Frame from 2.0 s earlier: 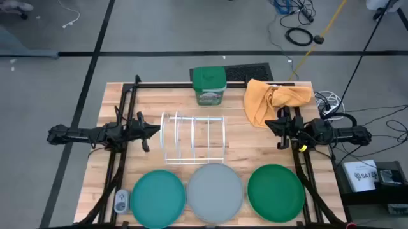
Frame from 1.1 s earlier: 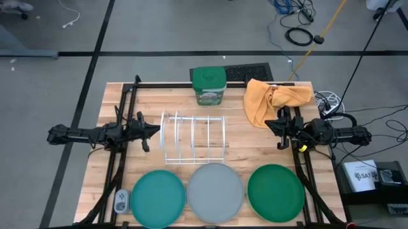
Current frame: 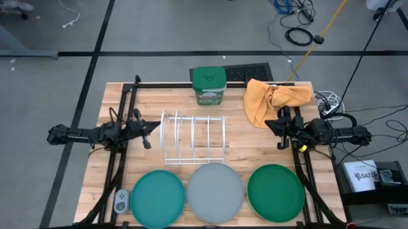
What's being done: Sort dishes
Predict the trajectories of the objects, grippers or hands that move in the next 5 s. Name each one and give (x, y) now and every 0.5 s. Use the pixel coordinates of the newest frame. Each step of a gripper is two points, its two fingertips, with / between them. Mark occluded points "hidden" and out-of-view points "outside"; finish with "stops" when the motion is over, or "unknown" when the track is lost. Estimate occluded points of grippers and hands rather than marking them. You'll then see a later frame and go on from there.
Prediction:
robot's left gripper: (161, 123)/(161, 123) (141, 121)/(141, 121) (133, 161)/(133, 161) (140, 166)/(140, 166) (145, 163)/(145, 163) (151, 157)/(148, 161) (151, 161)/(152, 166) (154, 168)/(154, 173) (154, 157)/(154, 163) (156, 173)/(155, 180) (144, 182)/(146, 189)
robot's right gripper: (265, 122)/(265, 121) (265, 122)/(265, 121) (265, 122)/(265, 121) (265, 122)/(265, 121) (265, 122)/(265, 121) (265, 122)/(265, 121) (277, 108)/(277, 107) (283, 105)/(283, 105) stops

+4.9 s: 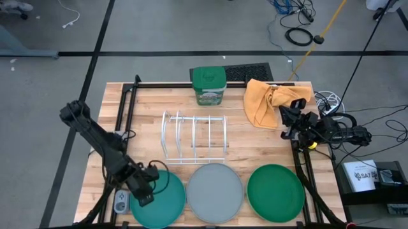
teal plate: (158, 199) (158, 199) (158, 199) (158, 199) (158, 198) (160, 197) (162, 198) (157, 193) (152, 187) (167, 175) (177, 135)
robot's left gripper: (148, 185)/(150, 193) (139, 173)/(142, 179) (146, 172)/(150, 177) (150, 166)/(153, 172) (152, 167)/(155, 174) (154, 170)/(155, 172) (156, 172)/(156, 172) (150, 165)/(150, 165) (146, 158)/(146, 158) (158, 140)/(158, 140) (156, 99)/(156, 99)

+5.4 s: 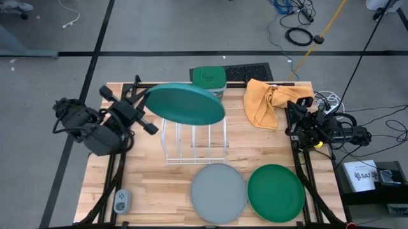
teal plate: (184, 104) (192, 108) (194, 105) (194, 101) (193, 100) (193, 98) (193, 100) (198, 101) (204, 97) (211, 101) (221, 115)
robot's left gripper: (151, 89)/(151, 89) (160, 93)/(160, 93) (164, 91)/(164, 91) (164, 89)/(164, 89) (163, 88)/(163, 88) (163, 87)/(163, 87) (164, 87)/(164, 88) (162, 97)/(169, 105) (154, 127)/(161, 137) (156, 141)/(161, 151) (158, 144)/(163, 154)
robot's right gripper: (289, 101)/(289, 101) (294, 100)/(294, 100) (266, 97)/(266, 96) (231, 100)/(234, 87) (220, 99)/(224, 84) (211, 95)/(216, 83) (214, 87)/(214, 86) (215, 89)/(215, 88) (219, 88)/(219, 87) (216, 95)/(216, 94) (236, 99)/(236, 98)

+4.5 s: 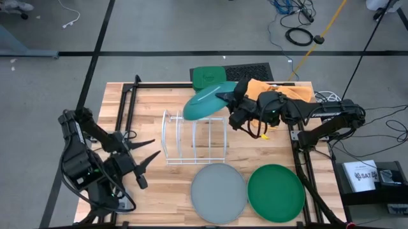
teal plate: (211, 101) (221, 115) (230, 130) (229, 127) (227, 124) (222, 123) (216, 122) (215, 122) (215, 118) (218, 127) (219, 134)
robot's right gripper: (216, 95)/(216, 94) (236, 99)/(236, 98) (238, 115)/(238, 114) (229, 108)/(229, 107) (227, 99)/(226, 99) (223, 96)/(222, 96) (212, 100)/(212, 100) (211, 102)/(210, 101) (211, 103)/(207, 99) (214, 110)/(208, 104) (227, 117)/(220, 110)

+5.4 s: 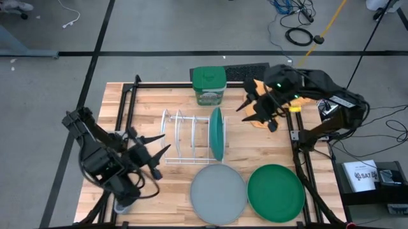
dark green plate: (276, 193) (276, 193) (276, 193) (276, 193) (276, 193) (276, 193) (276, 194) (275, 193) (273, 187) (267, 179) (264, 175)
robot's left gripper: (166, 134)/(171, 143) (193, 136)/(195, 146) (228, 141)/(227, 151) (240, 145)/(238, 155) (203, 134)/(203, 146) (193, 143)/(194, 154) (192, 143)/(193, 155) (191, 143)/(192, 155) (191, 143)/(192, 154) (208, 139)/(209, 149) (238, 150)/(239, 159)
robot's right gripper: (241, 121)/(236, 112) (256, 138)/(252, 129) (263, 148)/(259, 138) (268, 151)/(266, 141) (268, 172)/(266, 164) (272, 171)/(271, 163) (270, 167)/(270, 165) (270, 165)/(270, 165) (271, 159)/(271, 159) (266, 151)/(266, 151) (266, 150)/(266, 150)

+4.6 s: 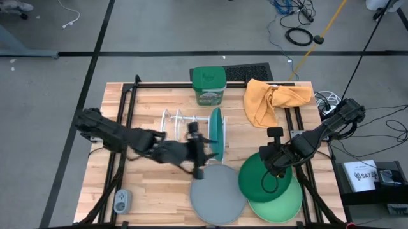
dark green plate: (265, 177) (263, 174) (262, 171) (260, 169) (255, 171) (248, 181) (242, 172) (227, 144) (211, 115) (210, 112) (209, 112)
robot's left gripper: (218, 141)/(220, 152) (239, 152)/(240, 160) (241, 156)/(242, 164) (240, 155)/(242, 163) (240, 150)/(242, 158) (242, 154)/(242, 154) (237, 143)/(237, 143) (186, 98)/(186, 98) (181, 94)/(181, 94) (186, 98)/(186, 98) (186, 99)/(186, 99)
robot's right gripper: (266, 150)/(266, 150) (266, 150)/(266, 150) (265, 149)/(265, 149) (261, 145)/(261, 145) (259, 147)/(259, 147) (259, 154)/(259, 154) (264, 147)/(264, 142) (266, 141)/(266, 134) (249, 114)/(252, 107) (227, 96)/(229, 90) (224, 86)/(224, 85)

